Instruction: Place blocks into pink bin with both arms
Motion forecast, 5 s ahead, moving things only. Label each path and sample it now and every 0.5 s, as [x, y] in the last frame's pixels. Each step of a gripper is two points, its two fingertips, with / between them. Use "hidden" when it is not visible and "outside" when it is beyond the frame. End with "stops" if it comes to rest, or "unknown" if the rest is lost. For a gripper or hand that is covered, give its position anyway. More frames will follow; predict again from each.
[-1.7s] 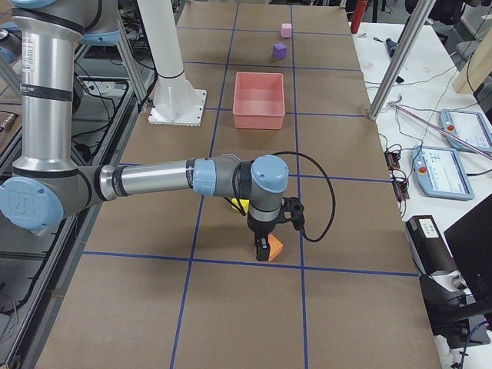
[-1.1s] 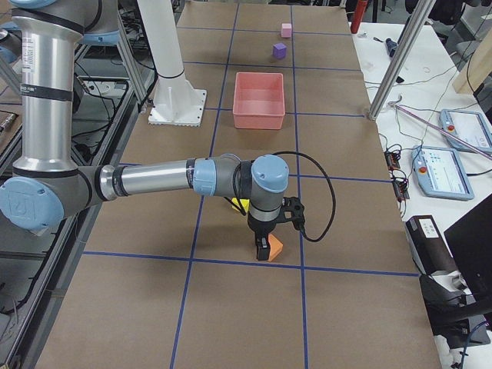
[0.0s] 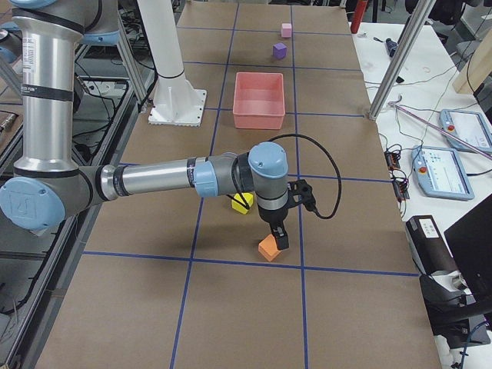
purple block: [279, 51] [279, 51] [279, 51] [279, 51] [279, 51] [279, 51] [279, 51] [280, 51] [285, 51] [282, 62] [274, 80]
robot's left gripper: outside outside/[286, 2] [290, 23]/[280, 29] [286, 39]/[275, 43] [286, 46]/[275, 50] [285, 49]/[274, 53] [282, 53]/[272, 57] [282, 53]/[275, 56] [290, 52]/[285, 55] [285, 65]/[282, 67] [277, 75]/[272, 78]
robot's right gripper: [272, 222]/[281, 247] [275, 218]/[286, 242] [275, 216]/[286, 241] [275, 216]/[286, 241] [275, 217]/[286, 241] [276, 217]/[287, 241] [276, 217]/[287, 242] [276, 217]/[288, 242] [277, 216]/[287, 241] [279, 210]/[285, 236] [280, 197]/[285, 221]

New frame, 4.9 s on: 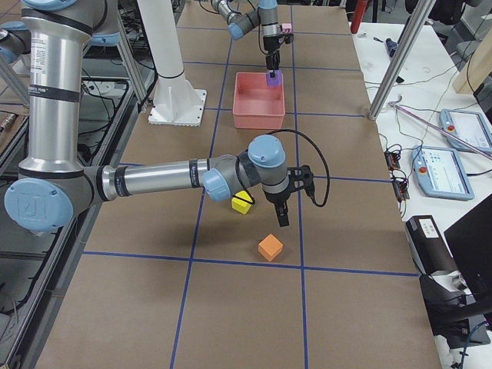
purple block: [274, 78] [273, 87] [272, 95] [271, 100] stops
yellow block: [242, 201] [242, 201] [242, 201] [242, 201] [242, 201] [242, 201] [244, 199] [254, 176] [262, 135] [267, 94] [261, 102]
robot's left gripper: [277, 76]/[273, 79] [279, 57]/[270, 63] [293, 32]/[282, 39] [297, 26]/[285, 32] [297, 25]/[286, 32] [297, 25]/[285, 32] [297, 25]/[285, 32] [299, 22]/[288, 28] [306, 10]/[295, 15] [308, 6]/[296, 10] [308, 6]/[296, 10]
robot's right gripper: [281, 198]/[286, 222] [270, 188]/[279, 209] [249, 173]/[263, 192] [241, 186]/[256, 201] [237, 190]/[252, 204] [235, 196]/[250, 209] [239, 198]/[249, 208] [250, 174]/[257, 184] [266, 129]/[268, 141] [265, 93]/[265, 103] [261, 86]/[259, 95]

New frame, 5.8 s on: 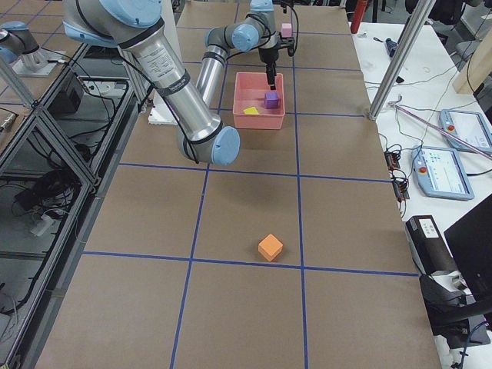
pink block: [286, 30] hidden hidden hidden [287, 30] [288, 30] [290, 30] [287, 39] [282, 50] [277, 61] [270, 75]
robot's left gripper: [292, 10]/[285, 16] [287, 13]/[285, 19] [286, 20]/[285, 27] [286, 25]/[285, 32] [286, 28]/[285, 36] [286, 31]/[285, 37] [289, 32]/[288, 37] [295, 30]/[295, 34] [289, 47]/[289, 52] [278, 64]/[278, 69] [263, 65]/[260, 72]
robot's right gripper: [274, 78]/[273, 90] [288, 88]/[292, 102] [294, 104]/[302, 119] [294, 111]/[303, 126] [293, 114]/[302, 129] [293, 115]/[302, 130] [292, 121]/[302, 136] [290, 138]/[301, 154] [285, 168]/[298, 186] [275, 199]/[289, 218] [257, 214]/[271, 234]

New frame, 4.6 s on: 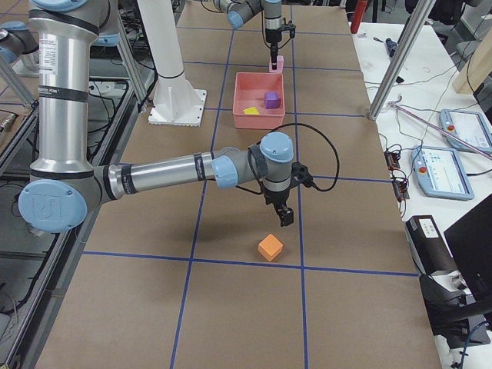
pink block: [276, 65] [268, 79] [260, 92] [260, 92] [260, 92] [260, 92] [260, 92] [260, 92] [260, 92] hidden hidden
orange block: [270, 248] [270, 248] [270, 248] [270, 248] [270, 248] [270, 248] [270, 249] [279, 227] [290, 199] [287, 152] [280, 106]
robot's left gripper: [274, 66]/[274, 71] [260, 64]/[257, 71] [259, 63]/[255, 70] [259, 63]/[255, 70] [259, 63]/[255, 70] [259, 64]/[256, 70] [260, 63]/[256, 70] [262, 61]/[258, 68] [275, 42]/[268, 50] [287, 17]/[279, 25] [294, 3]/[286, 10]
robot's right gripper: [269, 205]/[283, 224] [256, 216]/[270, 236] [265, 226]/[282, 244] [264, 228]/[281, 246] [266, 231]/[282, 249] [265, 235]/[281, 253] [265, 242]/[277, 256] [270, 238]/[280, 249] [286, 198]/[293, 210] [288, 140]/[292, 152] [278, 101]/[280, 112]

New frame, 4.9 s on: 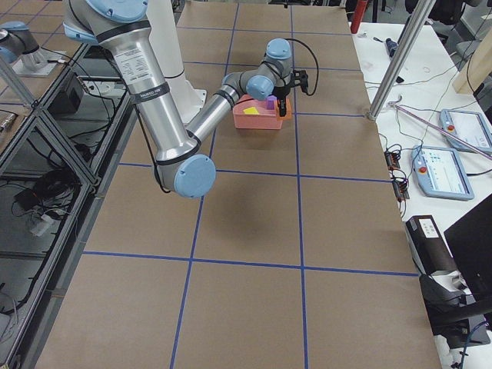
orange block: [283, 109] [262, 89] [257, 94] [254, 103] stops
robot's left gripper: [294, 4]/[286, 11] [294, 2]/[286, 9] [293, 3]/[285, 9] [290, 1]/[284, 8] outside/[279, 0] outside outside outside outside stops
robot's right gripper: [281, 106]/[282, 116] [263, 86]/[262, 95] [254, 79]/[253, 90] [268, 75]/[268, 88] [297, 89]/[301, 104] [316, 130]/[325, 148] [305, 182]/[316, 204] [274, 229]/[282, 256] [260, 245]/[265, 274] [266, 243]/[270, 272] [266, 244]/[270, 273]

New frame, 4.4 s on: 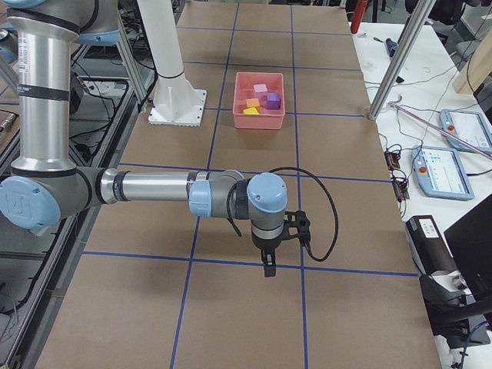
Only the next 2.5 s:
robot's right gripper: [265, 243]/[269, 272] [267, 243]/[270, 272] [266, 246]/[269, 275] [267, 254]/[272, 283] stops

